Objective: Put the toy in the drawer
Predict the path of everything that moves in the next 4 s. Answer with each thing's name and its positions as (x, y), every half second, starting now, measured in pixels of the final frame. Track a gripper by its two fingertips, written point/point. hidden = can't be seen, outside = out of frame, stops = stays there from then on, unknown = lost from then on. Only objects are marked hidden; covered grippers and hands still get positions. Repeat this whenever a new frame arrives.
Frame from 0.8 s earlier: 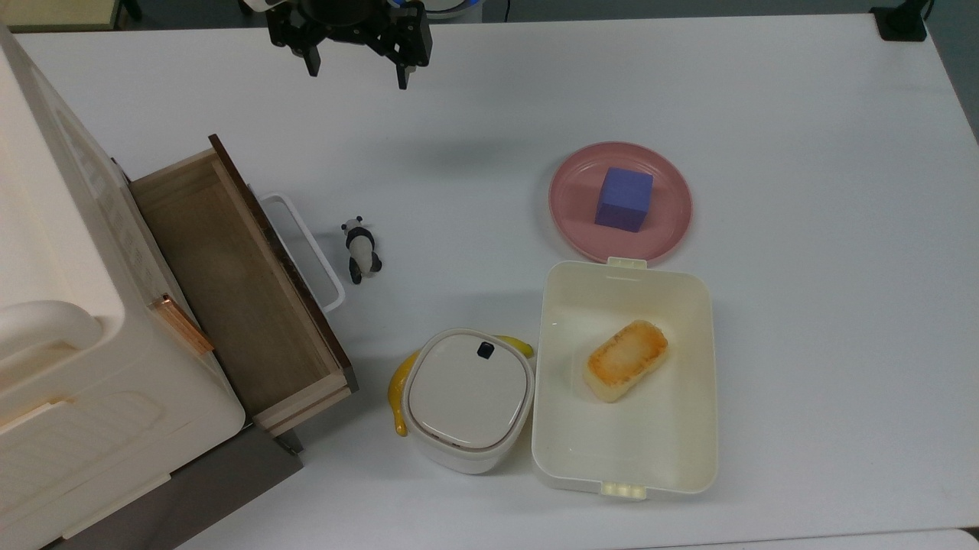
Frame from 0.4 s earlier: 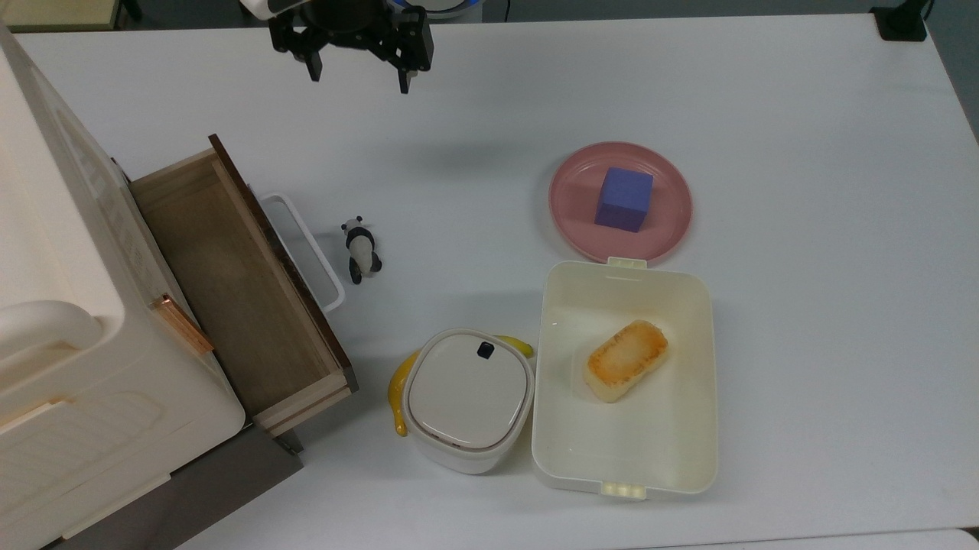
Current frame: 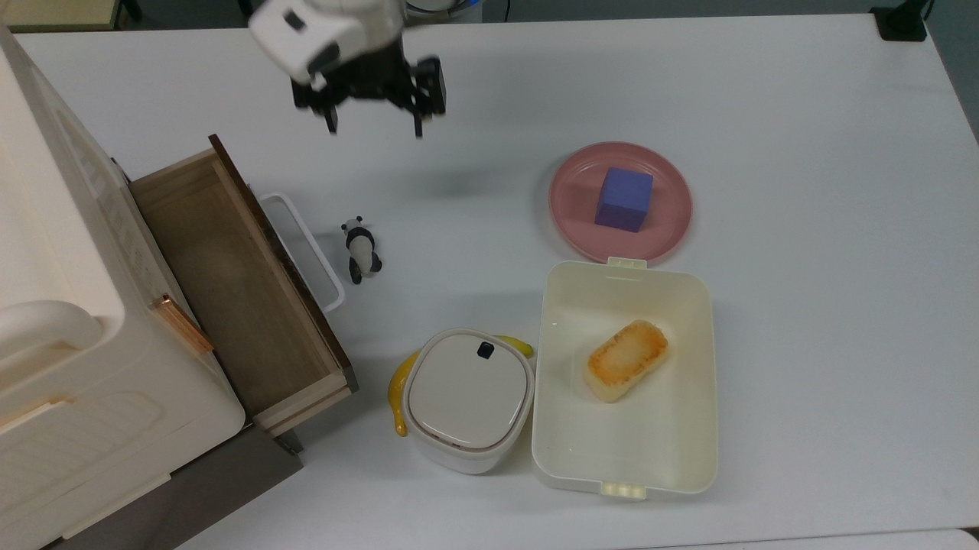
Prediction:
black and white panda toy: (361, 251) (361, 251) (378, 225) (338, 196) (217, 193) (212, 249) (226, 237) stops
gripper: (336, 129)/(414, 132) (339, 235)/(404, 236) (349, 250)/(378, 250) (360, 178)/(394, 177) (173, 186)/(214, 189) (171, 230)/(236, 235) (227, 170)/(312, 179) (364, 104)/(445, 105) (355, 93)/(436, 93)

